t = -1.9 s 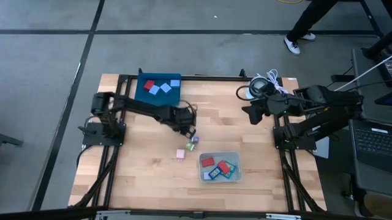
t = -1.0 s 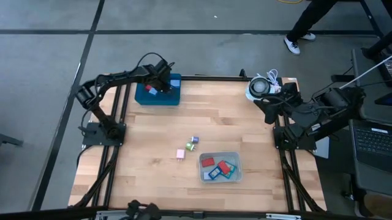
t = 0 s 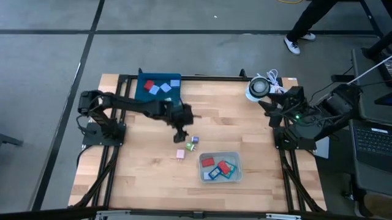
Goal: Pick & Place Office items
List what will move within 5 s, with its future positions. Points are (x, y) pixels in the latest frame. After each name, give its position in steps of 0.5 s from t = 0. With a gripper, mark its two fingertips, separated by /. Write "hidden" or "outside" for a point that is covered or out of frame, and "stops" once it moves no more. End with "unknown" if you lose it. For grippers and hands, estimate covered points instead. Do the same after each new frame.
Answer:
blue charger plug: (195, 140) (195, 140) (195, 140) hidden hidden hidden (176, 92) stops
robot's left gripper: (189, 124)/(189, 134) (192, 133)/(192, 143) (196, 136)/(195, 145) (200, 128)/(201, 133) (180, 95)/(182, 98) (170, 85)/(173, 88) (172, 84)/(176, 90) (176, 90)/(179, 95) (176, 91)/(179, 96) (171, 93)/(172, 99) (177, 125)/(176, 133)
robot's right gripper: (259, 101)/(266, 94) (263, 100)/(271, 92) (262, 104)/(269, 97) (264, 103)/(271, 95) (265, 108)/(271, 99) (259, 116)/(263, 109) (259, 116)/(264, 108) (252, 127)/(258, 117) (218, 119)/(225, 108) (235, 103)/(240, 91) (252, 108)/(255, 97)

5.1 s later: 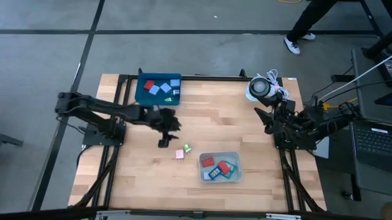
green charger plug: (187, 148) (187, 148) hidden hidden hidden (174, 89) stops
robot's left gripper: (180, 130)/(178, 138) (187, 140)/(184, 148) (190, 144)/(186, 153) (195, 120)/(195, 124) (171, 85)/(174, 88) (167, 81)/(173, 88) (164, 110)/(166, 117) (160, 138)/(161, 148) (170, 145)/(166, 157) (180, 144)/(174, 156) (188, 146)/(182, 157)
robot's right gripper: (254, 108)/(256, 98) (257, 112)/(259, 101) (258, 116)/(258, 104) stops

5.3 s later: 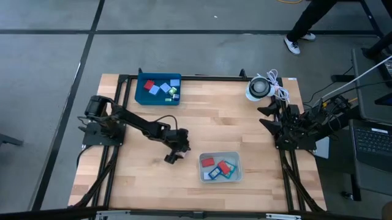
pink charger plug: (181, 153) (182, 151) (180, 125) (162, 93) hidden hidden (164, 96) stops
robot's left gripper: (188, 147)/(183, 158) (185, 149)/(183, 156) (186, 126)/(187, 133) (161, 93)/(166, 96) (156, 88)/(161, 90) (157, 87)/(162, 90) (163, 87)/(171, 93) (164, 91)/(168, 99) (167, 107)/(168, 118) (156, 111)/(157, 124) (157, 114)/(157, 127)
robot's right gripper: (260, 120)/(258, 109) (260, 120)/(257, 109) (260, 120)/(257, 109) (260, 120)/(258, 109) (261, 119)/(258, 108) (260, 120)/(258, 109) (260, 120)/(258, 109) (269, 119)/(264, 108) (275, 115)/(269, 105) (275, 117)/(268, 107) (271, 120)/(264, 109)

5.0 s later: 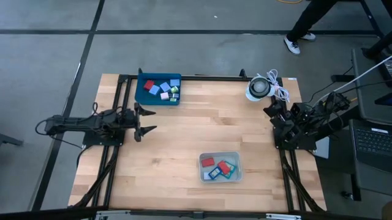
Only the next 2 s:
robot's right gripper: (271, 120)/(264, 109) (266, 124)/(260, 113) (248, 135)/(243, 122) (249, 134)/(244, 122) (257, 138)/(251, 126)

